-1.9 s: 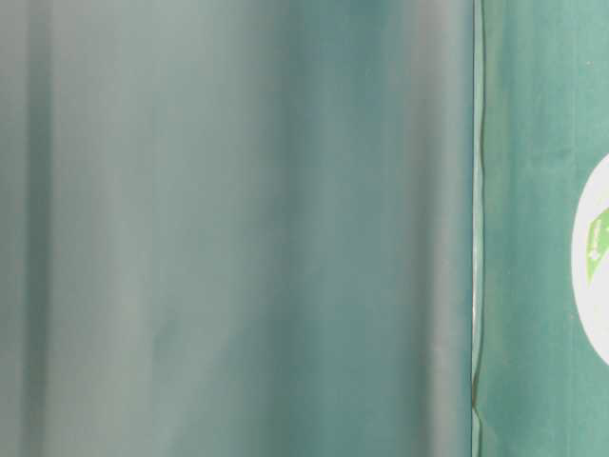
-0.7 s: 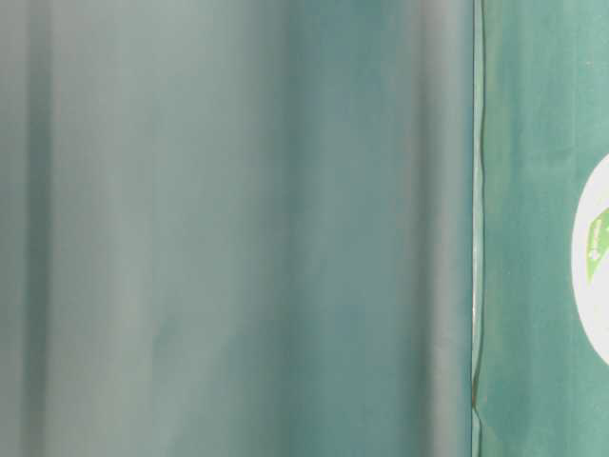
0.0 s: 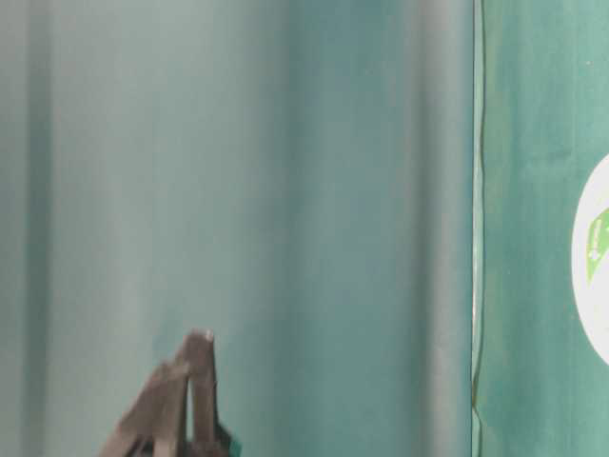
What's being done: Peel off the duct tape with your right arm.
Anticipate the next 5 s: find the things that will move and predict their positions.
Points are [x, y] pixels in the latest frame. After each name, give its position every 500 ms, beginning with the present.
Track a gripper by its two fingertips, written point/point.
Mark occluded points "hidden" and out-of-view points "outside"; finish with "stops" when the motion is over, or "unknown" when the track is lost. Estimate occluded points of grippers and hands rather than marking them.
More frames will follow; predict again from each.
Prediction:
white duct tape roll: [598, 259] [598, 259] [598, 259] [598, 259] [598, 259] [598, 259] [598, 259] [596, 266] [597, 282] [541, 306] [371, 286]
left gripper: [206, 332]/[200, 333] [241, 278]/[235, 278] [362, 310]/[345, 276] [489, 323]/[444, 279] [607, 324]/[575, 285] [607, 319]/[607, 286] [607, 310]/[607, 284] [607, 313]/[607, 295] [607, 331]/[607, 316] [604, 345]/[579, 325] [410, 323]/[395, 304]

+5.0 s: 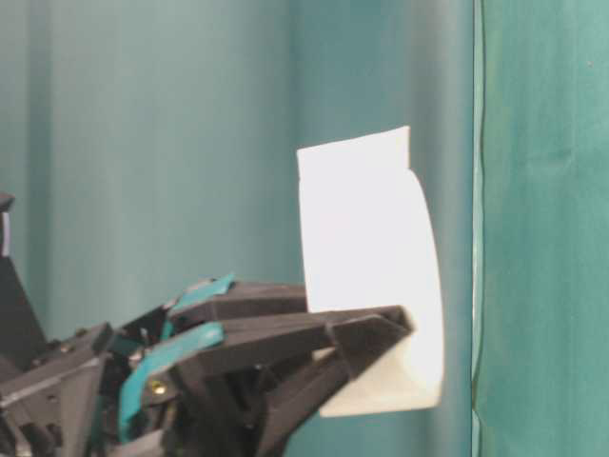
white duct tape roll: [371, 286] [340, 273] [326, 268] [326, 268] [326, 268] [326, 268] [325, 269] [325, 269] [325, 267] stops
left gripper: [410, 324]/[395, 304] [374, 298]/[361, 285] [360, 287]/[346, 277] [360, 287]/[346, 277] [360, 288]/[346, 277] [360, 288]/[346, 277] [359, 289]/[345, 278] [358, 289]/[345, 278] [360, 286]/[346, 276] [359, 284]/[346, 273] [362, 288]/[348, 275]
right gripper: outside outside outside [304, 72]/[288, 100] [312, 110]/[294, 126] [321, 148]/[299, 152] [314, 160]/[301, 159] [306, 164]/[303, 160] [306, 161]/[303, 157] [304, 158]/[301, 154] [306, 153]/[303, 150]

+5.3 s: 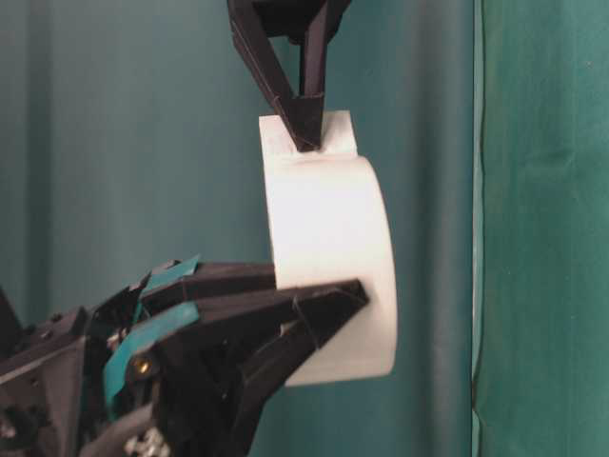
white duct tape roll: [332, 267] [342, 272] [363, 281] [357, 287] [306, 295] [221, 285] [146, 277] [168, 284] [183, 297] [189, 297] [224, 279]
left gripper: [366, 294]/[350, 279] [381, 312]/[361, 290] [415, 352]/[388, 318] [430, 401]/[397, 356] [405, 455]/[363, 403] [346, 455]/[294, 423] [275, 455]/[222, 443] [299, 455]/[247, 450] [319, 455]/[266, 455] [313, 455]/[264, 451] [315, 399]/[273, 379]
right gripper: [309, 150]/[306, 148] [313, 149]/[310, 147] [319, 148]/[316, 145] [319, 149]/[316, 146] [317, 149]/[314, 147] [315, 151]/[312, 148] [319, 152]/[316, 149] [324, 152]/[321, 149] [330, 150]/[327, 147] [343, 142]/[332, 143] [343, 126]/[327, 135]

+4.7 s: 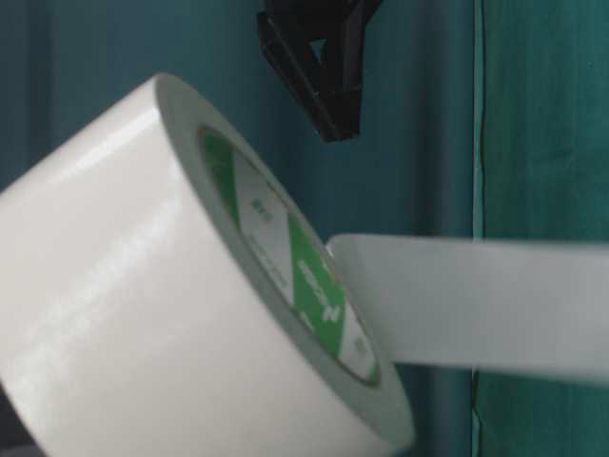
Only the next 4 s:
white duct tape roll: [195, 295] [244, 268] [282, 281] [314, 301] [347, 314] [413, 292] [474, 294] [534, 296] [569, 297]
left gripper: [309, 455]/[262, 447] [318, 358]/[281, 331] [337, 332]/[310, 314] [361, 337]/[338, 324] [396, 346]/[374, 337] [466, 332]/[442, 322] [521, 328]/[507, 317] [577, 324]/[572, 312] [607, 322]/[607, 309]
right gripper: [349, 137]/[333, 141] [339, 119]/[323, 130] [338, 110]/[323, 126] [339, 106]/[323, 125] [344, 101]/[326, 123] [355, 93]/[334, 117] [358, 91]/[337, 115] [361, 88]/[341, 113] [363, 87]/[343, 112]

